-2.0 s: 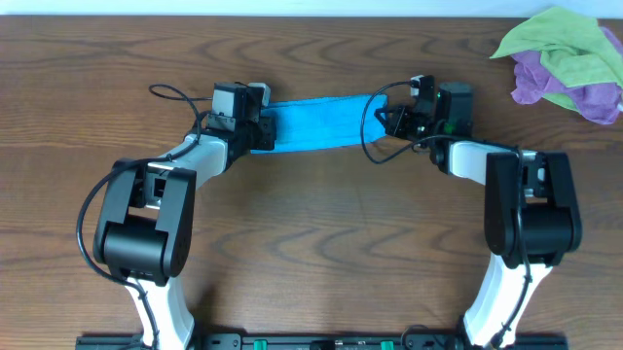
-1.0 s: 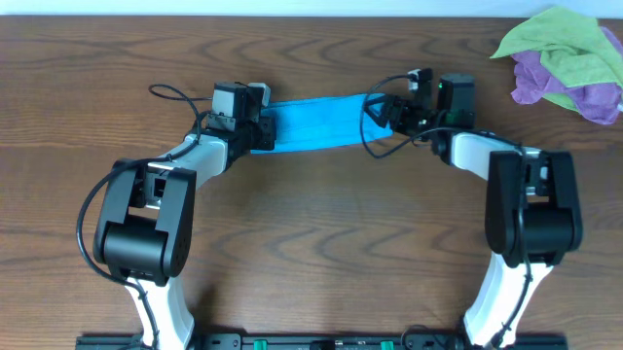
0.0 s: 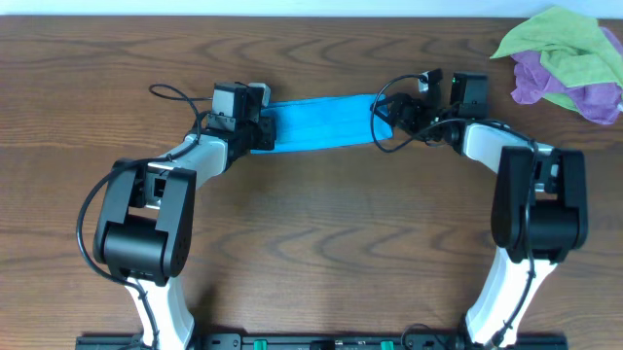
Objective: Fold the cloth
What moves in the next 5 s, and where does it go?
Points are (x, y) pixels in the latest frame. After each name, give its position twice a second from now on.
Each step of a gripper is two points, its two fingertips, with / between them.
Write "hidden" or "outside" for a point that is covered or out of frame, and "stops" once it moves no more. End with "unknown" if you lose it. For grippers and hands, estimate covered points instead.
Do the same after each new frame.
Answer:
blue cloth: (320, 123) (320, 123) (320, 123) (319, 123) (319, 124) (318, 123) (318, 122) (317, 121) (311, 120) (303, 120) (298, 122)
robot's right gripper: (371, 109)/(390, 122) (378, 115)/(392, 129) (379, 116)/(390, 128) (369, 118)/(379, 127) (373, 128)/(373, 128) (372, 124)/(372, 124) (375, 121)/(375, 121) (365, 115)/(365, 115) (350, 107)/(350, 107) (329, 113)/(329, 113) (314, 123)/(314, 123)

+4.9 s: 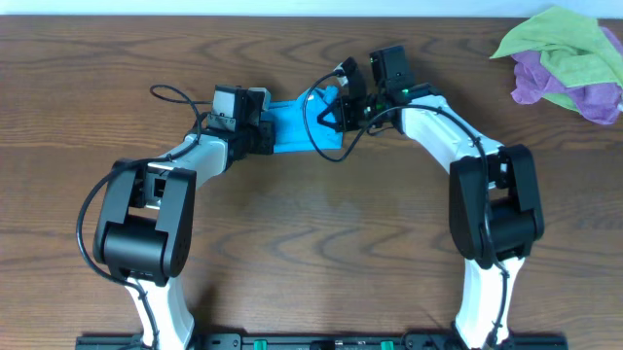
blue cloth: (299, 122) (296, 122) (294, 121) (290, 121) (285, 122) stops
robot's left gripper: (272, 133)/(272, 134) (270, 124)/(271, 124) (267, 106)/(267, 107) (210, 96)/(211, 96) (205, 95)/(206, 95) (205, 95)/(206, 95) (207, 95)/(207, 95) (207, 95)/(207, 95) (207, 96)/(207, 95) (194, 108)/(210, 106) (213, 123)/(246, 120)
robot's right gripper: (317, 121)/(317, 121) (306, 125)/(306, 125) (305, 116)/(305, 116) (293, 119)/(293, 119) (277, 120)/(277, 120) (273, 126)/(273, 126) (269, 130)/(269, 130) (264, 127)/(271, 125) (246, 120)/(274, 111) (306, 99)/(343, 93) (369, 91)/(416, 79)

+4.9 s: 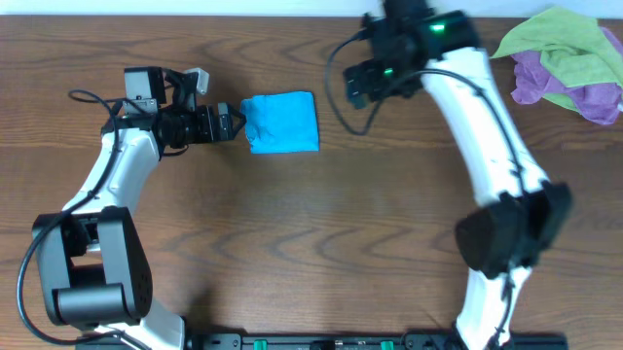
blue cloth: (281, 122) (281, 122) (281, 122) (281, 122) (281, 122) (281, 122) (289, 121) (293, 104) (282, 91) (273, 92) (251, 90)
robot's left gripper: (212, 122)/(245, 119) (228, 133)/(261, 132) (209, 135)/(242, 134) (210, 135)/(243, 137) (224, 134)/(252, 133) (248, 133)/(271, 130) (267, 141)/(273, 140) (272, 116)/(272, 116) (266, 86)/(266, 86) (255, 94)/(256, 94) (218, 101)/(219, 101)
robot's right gripper: (355, 95)/(401, 82) (424, 121)/(483, 108) (443, 214)/(502, 205) (439, 212)/(496, 206) stops

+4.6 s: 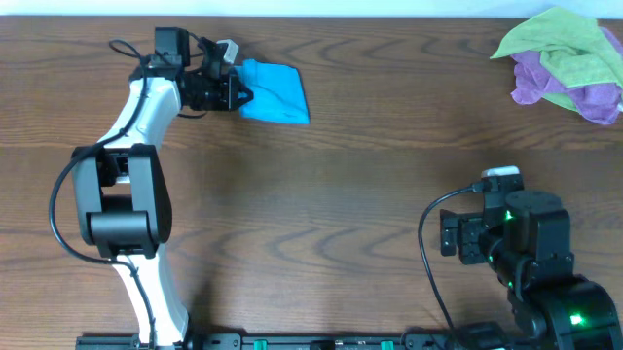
blue cloth: (272, 92) (245, 89) (219, 85) (196, 82) (184, 78) stops
robot's left gripper: (250, 95)/(250, 95) (204, 100)/(204, 100) (179, 94)/(179, 94) (153, 71)/(154, 72) (165, 91)/(166, 91) (163, 86)/(164, 86) (173, 87)/(174, 87) (172, 89)/(182, 92) (138, 65)/(172, 72) (197, 61)/(197, 61) (200, 70)/(201, 71)

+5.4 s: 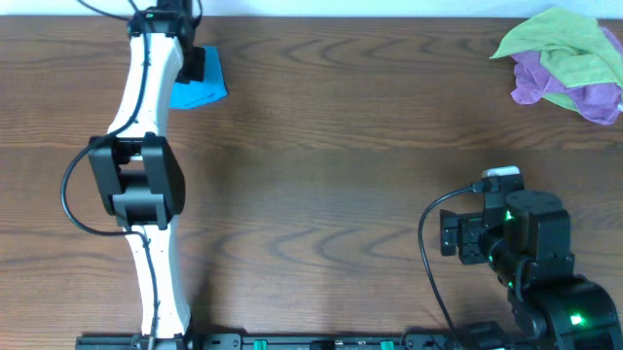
robot's left gripper: (175, 75)/(176, 75) (167, 73)/(168, 73) (177, 86)/(178, 86) (180, 95)/(181, 95) (177, 87)/(177, 87) (176, 85)/(177, 85) (182, 56)/(183, 56) (200, 62)/(201, 62) (200, 39)/(202, 40) (189, 29)/(210, 32) (169, 19)/(220, 25)

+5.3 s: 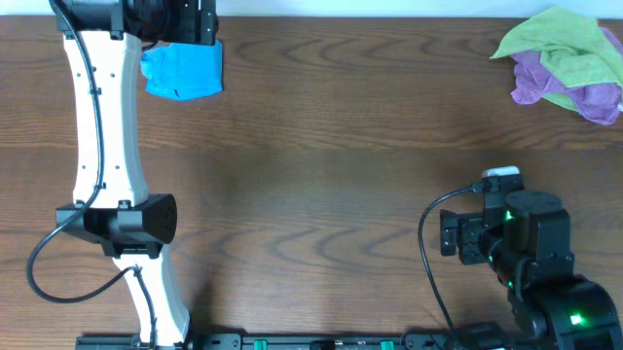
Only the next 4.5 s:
robot's left gripper: (163, 18)/(215, 24) (146, 9)/(201, 14) (96, 41)/(165, 42) (52, 161)/(129, 149) (38, 265)/(115, 244) (60, 285)/(131, 265) (94, 256)/(156, 240) (110, 254)/(167, 240) (123, 256)/(176, 243) (126, 258)/(177, 244)

